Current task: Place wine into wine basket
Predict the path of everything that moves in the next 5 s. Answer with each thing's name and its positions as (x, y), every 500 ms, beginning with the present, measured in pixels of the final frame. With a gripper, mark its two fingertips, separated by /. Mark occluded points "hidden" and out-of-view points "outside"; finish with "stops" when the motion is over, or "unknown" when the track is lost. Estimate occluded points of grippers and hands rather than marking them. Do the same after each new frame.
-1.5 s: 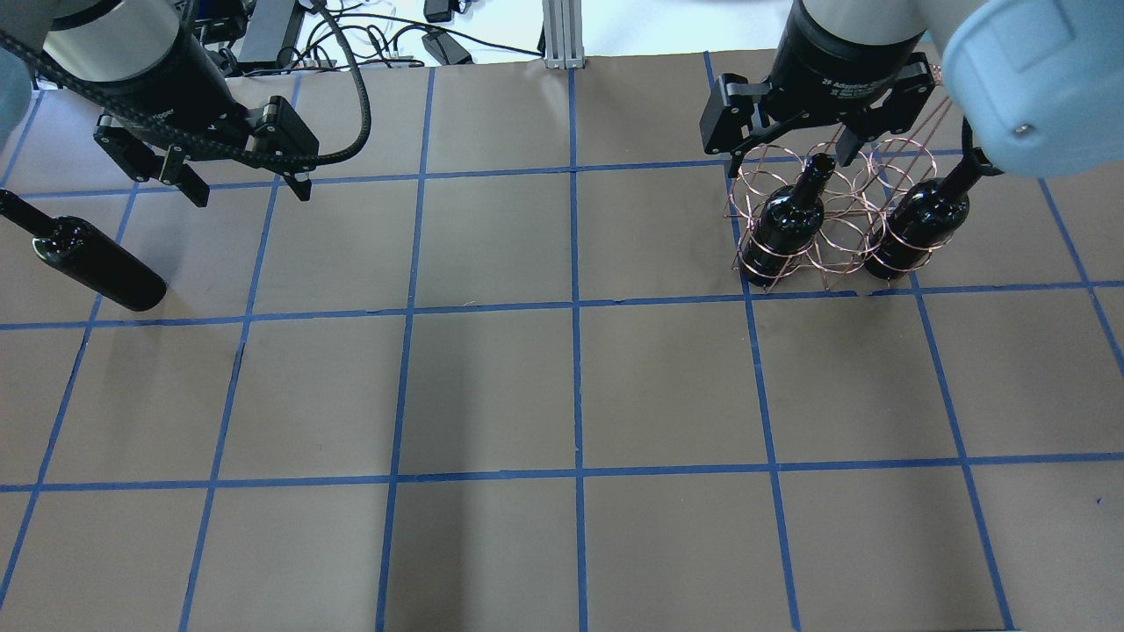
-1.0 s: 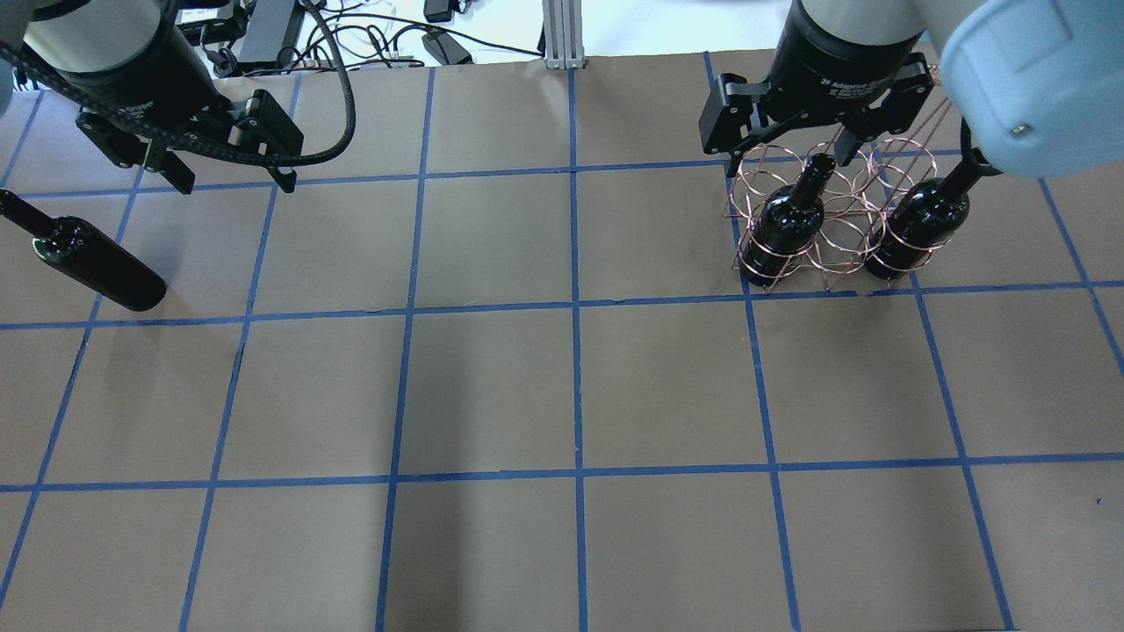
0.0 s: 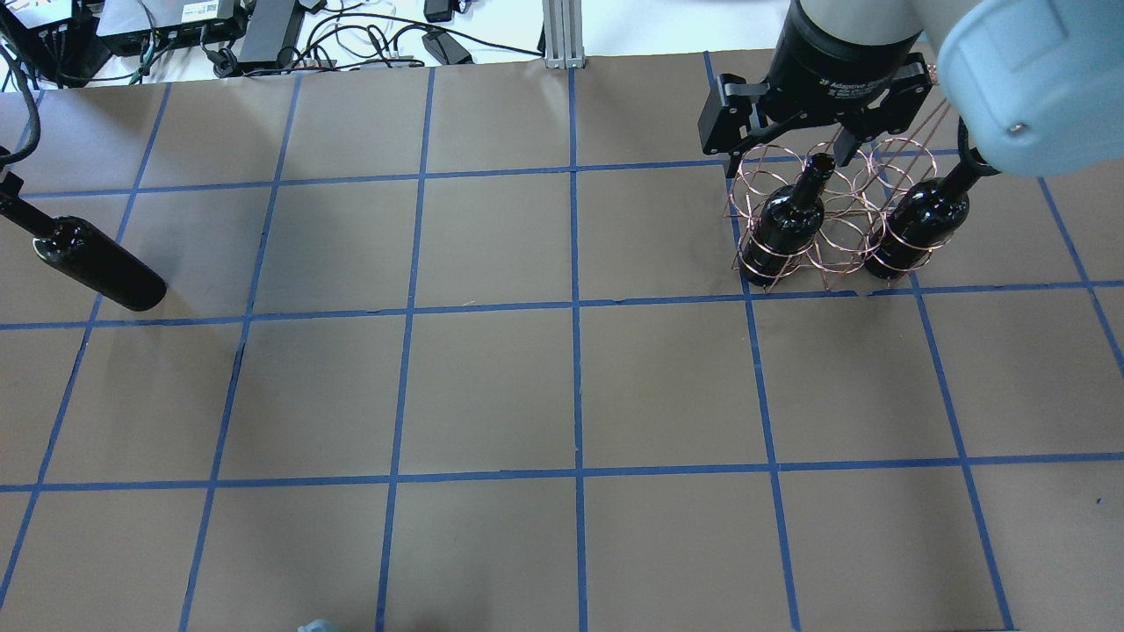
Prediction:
dark wine bottle: (91, 258) (91, 258) (91, 258) (91, 258) (91, 258) (91, 258) (91, 258) (95, 253) (126, 242) (222, 251) (302, 278)
robot's left gripper: outside/(22, 194) outside/(35, 220) (4, 209)/(64, 216) (13, 207)/(72, 213) (22, 210)/(73, 213) (30, 213)/(73, 215) (38, 214)/(72, 216) (42, 211)/(63, 213) (74, 192)/(97, 193) (166, 190)/(192, 187) (292, 241)/(319, 234)

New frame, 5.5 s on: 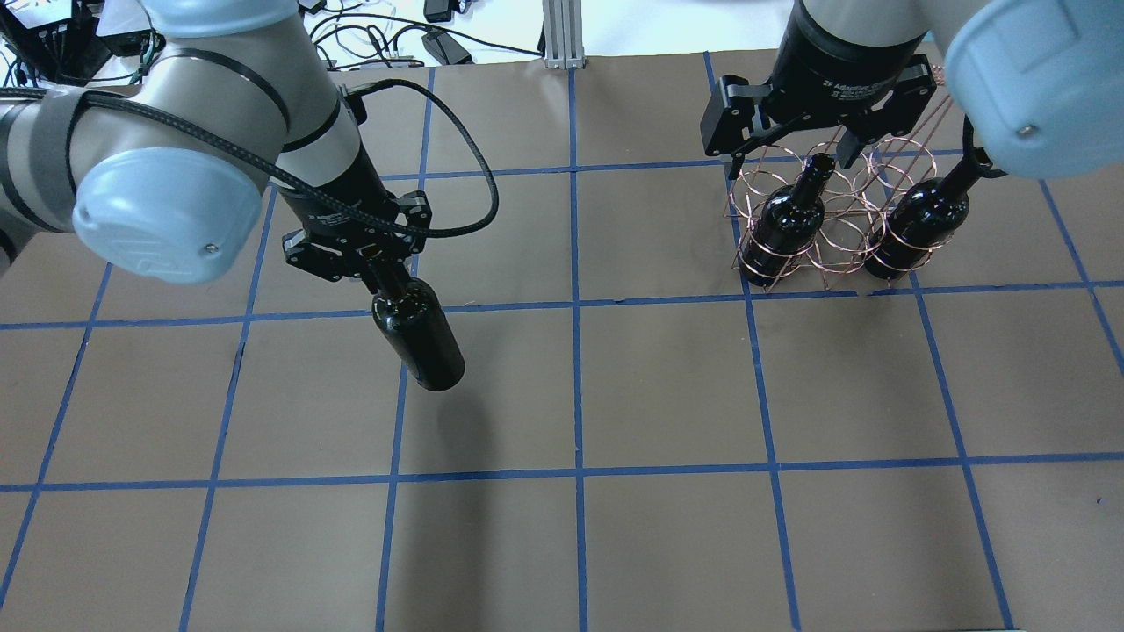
dark wine bottle: (415, 328) (440, 355) (437, 369) (434, 378) (431, 392) (431, 399) (431, 408) (425, 426) (425, 422) stops
robot's left gripper: (381, 279)/(407, 270) (417, 326)/(444, 317) (411, 328)/(438, 319) (406, 342)/(433, 334) (406, 351)/(433, 343) (404, 354)/(432, 348) (406, 364)/(435, 357) (378, 362)/(453, 344) (356, 331)/(438, 311) (215, 252)/(303, 242) (64, 250)/(148, 247)
robot's right gripper: (736, 168)/(840, 159) (735, 169)/(839, 160) (735, 170)/(839, 161) (735, 170)/(839, 161) (735, 168)/(839, 160) (735, 167)/(838, 159) (734, 168)/(837, 159) (734, 168)/(838, 159) (730, 159)/(834, 151) (723, 161)/(826, 153) (596, 223)/(696, 218)

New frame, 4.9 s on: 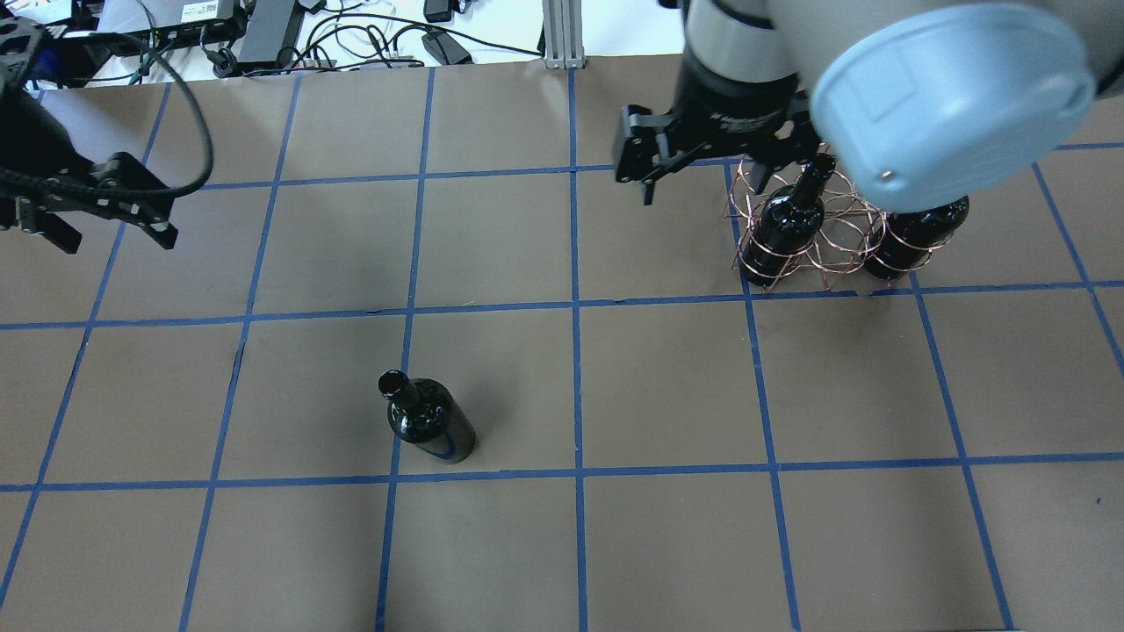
dark wine bottle: (427, 416) (427, 416) hidden hidden hidden hidden hidden hidden (869, 247) (877, 220) (885, 192)
robot's left gripper: (88, 244)/(173, 240) (4, 291)/(77, 286) outside/(65, 296) outside/(61, 293) outside/(62, 293) outside/(64, 292) outside/(66, 290) (12, 282)/(87, 276) (116, 250)/(201, 239) (201, 224)/(288, 217) (212, 222)/(302, 220)
robot's right gripper: (632, 204)/(731, 197) (450, 320)/(548, 324) (367, 387)/(457, 398) (366, 390)/(448, 400) (381, 393)/(437, 402) (397, 387)/(424, 393) (450, 350)/(479, 356) (662, 263)/(697, 266) (910, 200)/(949, 196) (978, 142)/(1016, 138) (943, 107)/(977, 105)

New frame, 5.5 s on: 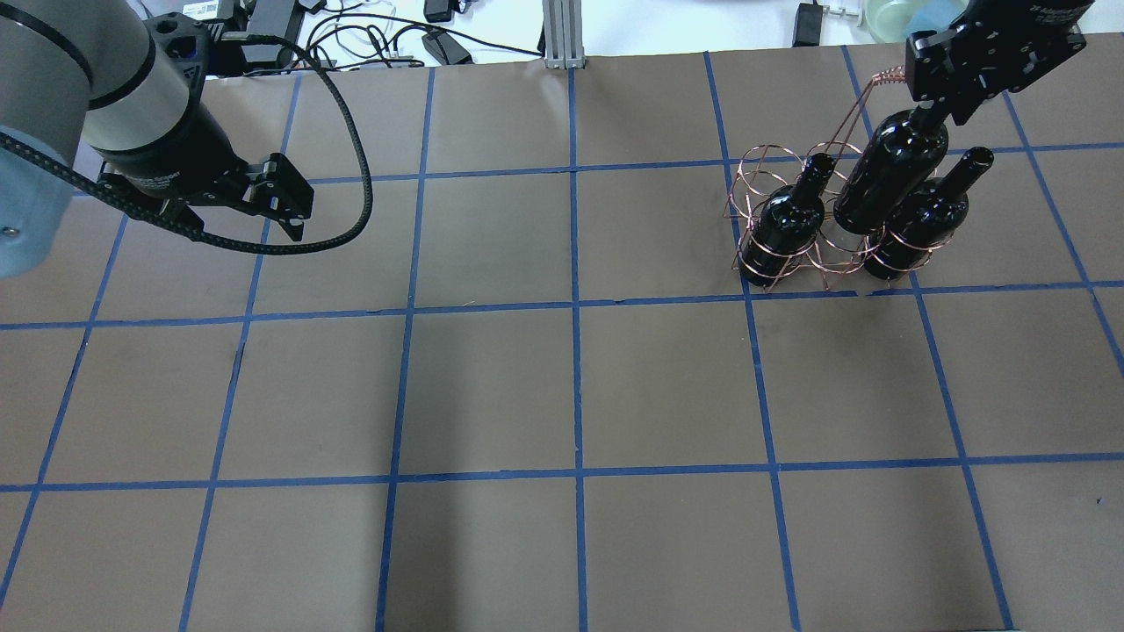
dark wine bottle: (892, 167) (880, 183) (869, 200) (860, 211) stops
robot's left gripper: (217, 230)/(306, 229) (220, 232)/(308, 232) (220, 232)/(308, 232) (219, 232)/(308, 232) (219, 233)/(308, 232) (219, 233)/(308, 232) (225, 214)/(315, 212) (227, 205)/(317, 203) (229, 210)/(319, 208) stops
robot's right gripper: (931, 115)/(963, 113) (921, 131)/(952, 129) (904, 153)/(933, 151) (889, 165)/(919, 163) (899, 134)/(966, 119) (912, 103)/(1017, 88) (776, 129)/(884, 132) (741, 152)/(843, 143) stops

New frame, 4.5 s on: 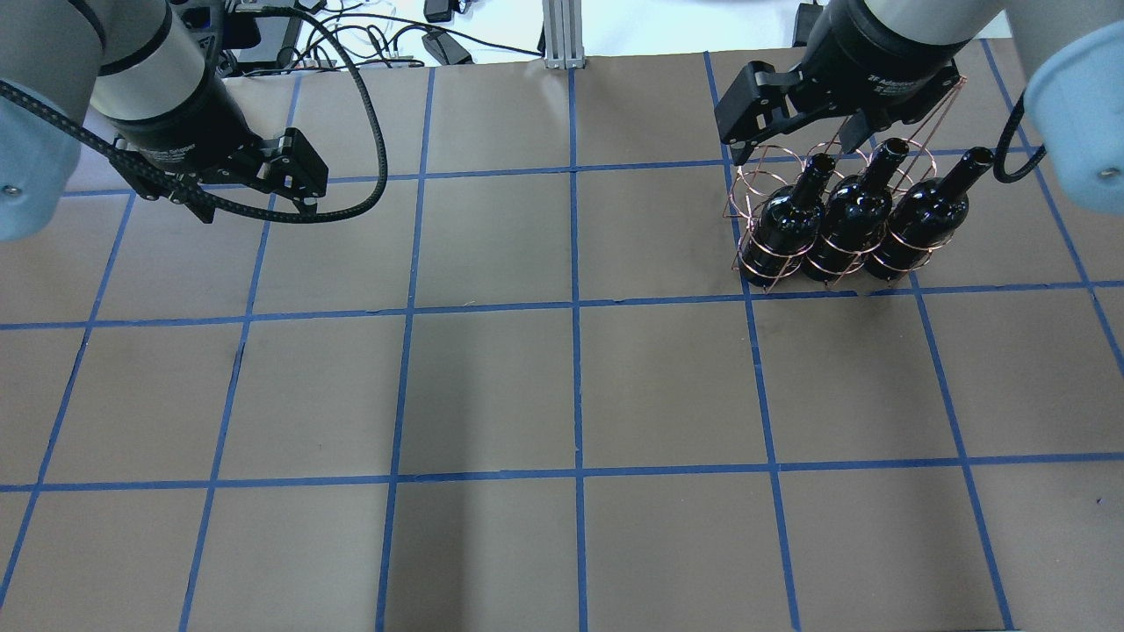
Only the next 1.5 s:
robot's right gripper: (739, 151)/(841, 141) (740, 150)/(841, 140) (776, 206)/(882, 194) (779, 232)/(888, 226)

